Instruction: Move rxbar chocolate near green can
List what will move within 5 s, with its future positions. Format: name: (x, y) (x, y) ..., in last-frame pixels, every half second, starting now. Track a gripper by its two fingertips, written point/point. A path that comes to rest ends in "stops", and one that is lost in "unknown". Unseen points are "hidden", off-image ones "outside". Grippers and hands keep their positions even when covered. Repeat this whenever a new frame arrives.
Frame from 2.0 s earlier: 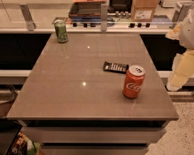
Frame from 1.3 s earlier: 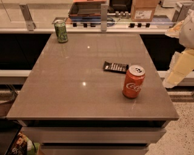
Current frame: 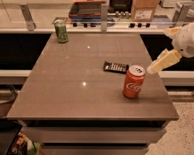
red Coca-Cola can: (134, 82) (134, 82) (134, 82) (132, 83) (130, 84) stops
robot gripper with yellow fingers: (149, 71)/(165, 31) (147, 72)/(163, 35) (145, 73)/(162, 39) (140, 73)/(154, 42) (135, 74)/(146, 45) (129, 71)/(142, 45) (122, 68)/(138, 46) (119, 69)/(135, 46) (116, 70)/(132, 46) (113, 72)/(127, 47) (110, 74)/(124, 48)

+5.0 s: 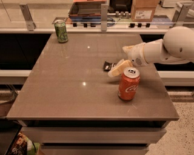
black rxbar chocolate bar: (116, 68) (116, 68) (116, 68) (116, 68) (116, 68) (116, 68) (116, 68) (116, 67) (117, 65) (117, 64) (117, 60)
robot gripper with yellow fingers: (110, 74)/(124, 48) (109, 75)/(122, 49) (109, 75)/(121, 50) (109, 75)/(122, 51) (111, 76)/(124, 52) (113, 75)/(125, 54) (112, 74)/(124, 56) (113, 71)/(122, 57) (114, 67)/(118, 59) (114, 65)/(118, 58) (113, 61)/(117, 54)

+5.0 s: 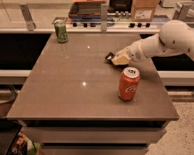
black rxbar chocolate bar: (117, 60) (116, 50) (113, 42) (106, 36) (99, 33) (92, 34) (86, 36) (81, 36) (80, 37) (78, 38) (78, 40)
robot gripper with yellow fingers: (113, 61)/(117, 54) (111, 52)/(115, 45) (108, 43)/(112, 36) (101, 38)/(105, 31) (93, 35)/(97, 28) (88, 35)/(91, 29) (82, 37)/(85, 31) (77, 38)/(80, 32) (75, 38)/(79, 32) (74, 40)/(77, 34) (74, 41)/(77, 35)

